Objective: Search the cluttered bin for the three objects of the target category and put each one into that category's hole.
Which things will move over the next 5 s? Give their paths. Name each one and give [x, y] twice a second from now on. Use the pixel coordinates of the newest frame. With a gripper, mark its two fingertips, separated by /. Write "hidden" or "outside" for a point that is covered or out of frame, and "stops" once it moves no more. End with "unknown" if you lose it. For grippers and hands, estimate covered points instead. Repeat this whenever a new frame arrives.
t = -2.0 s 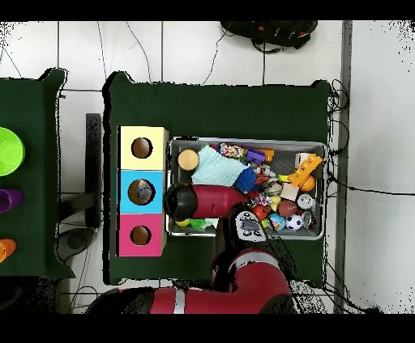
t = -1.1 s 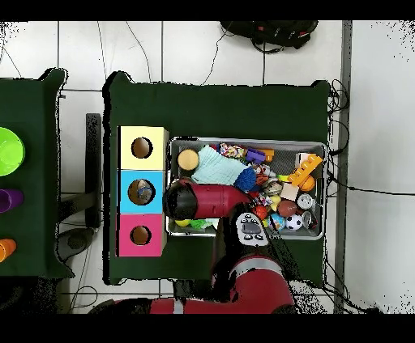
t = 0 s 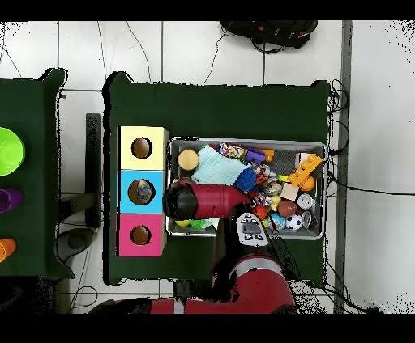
gripper: [190, 182]/[193, 183] [189, 181]/[200, 184] [190, 183]/[202, 186] [193, 188]/[204, 191] [194, 190]/[205, 192] [187, 190]/[198, 193] [182, 191]/[193, 193] [183, 194]/[194, 196] [184, 195]/[196, 197] [185, 195]/[191, 196] [185, 196]/[191, 196]

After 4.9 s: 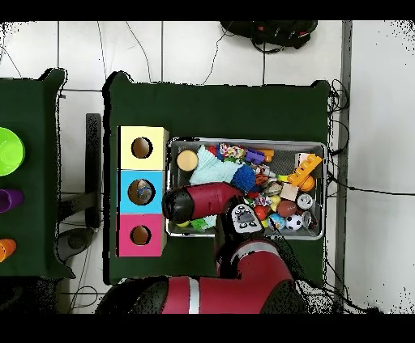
brown plush toy: hidden hidden hidden hidden hidden hidden hidden [134, 179] [134, 184] [133, 189] [136, 190]
gripper: [186, 196]/[191, 197] [189, 197]/[194, 198] [194, 180]/[199, 182] [190, 169]/[195, 171] [168, 169]/[173, 170] [149, 171]/[154, 172] [140, 168]/[145, 169] [139, 175]/[144, 176] [140, 181]/[145, 182] [140, 182]/[146, 183] [138, 182]/[152, 184]

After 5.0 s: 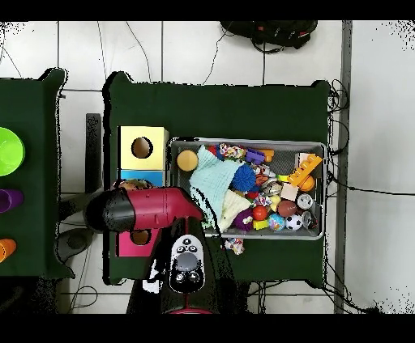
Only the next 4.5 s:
gripper: [139, 181]/[152, 184] [138, 182]/[152, 184] [139, 185]/[152, 188] [146, 187]/[160, 192] [155, 183]/[169, 188] [156, 186]/[169, 191] [160, 174]/[173, 178] [182, 143]/[197, 149] [196, 108]/[212, 115] [196, 83]/[211, 90]

